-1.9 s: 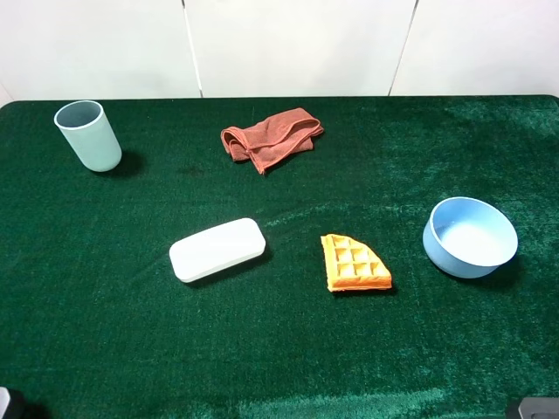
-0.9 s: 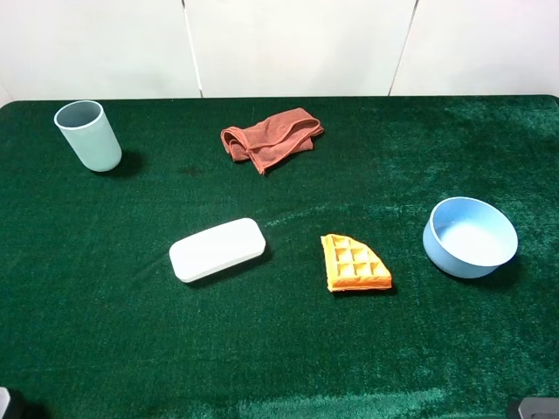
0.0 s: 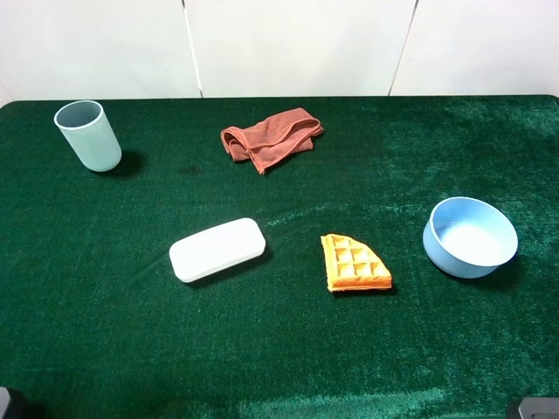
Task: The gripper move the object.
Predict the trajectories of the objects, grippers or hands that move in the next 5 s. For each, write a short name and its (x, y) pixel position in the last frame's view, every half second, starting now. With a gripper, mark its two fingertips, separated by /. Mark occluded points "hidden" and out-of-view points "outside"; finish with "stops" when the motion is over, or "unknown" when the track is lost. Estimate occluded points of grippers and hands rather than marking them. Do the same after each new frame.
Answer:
black robot gripper: outside outside outside (11, 105)/(36, 122) (42, 107)/(92, 131) (85, 117)/(135, 138) (98, 138)/(146, 160) (106, 145)/(136, 160) (115, 149)/(123, 154) (113, 149)/(119, 153) (96, 141)/(103, 145)

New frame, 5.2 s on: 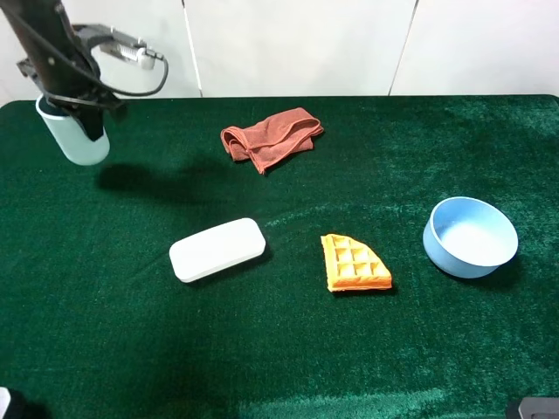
pale green cup: (73, 128) (129, 64) (243, 64) (332, 95) (345, 122) (337, 138) (332, 152) (330, 166) stops
black robot gripper: (88, 137)/(95, 141) (144, 78)/(152, 82) (253, 81)/(261, 85) (339, 111)/(346, 115) (355, 138)/(363, 142) (346, 155)/(354, 159) (338, 170)/(346, 175) (334, 171)/(347, 180) (327, 164)/(356, 186) (321, 155)/(365, 189) (342, 113)/(391, 153)

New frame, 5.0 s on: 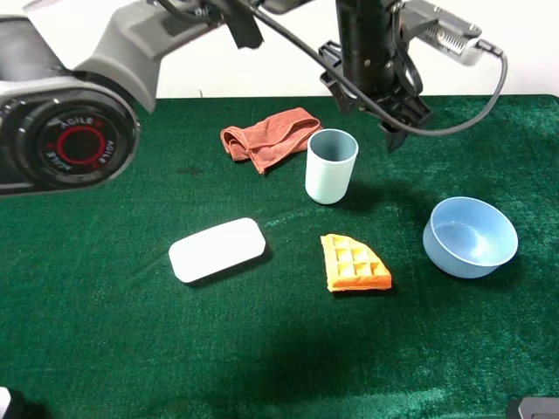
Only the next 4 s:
black robot gripper: (342, 113)/(391, 153) (347, 55)/(406, 91) (231, 0)/(306, 42) (13, 107)/(116, 136) (0, 277)/(21, 302) (0, 332)/(20, 340) outside outside outside

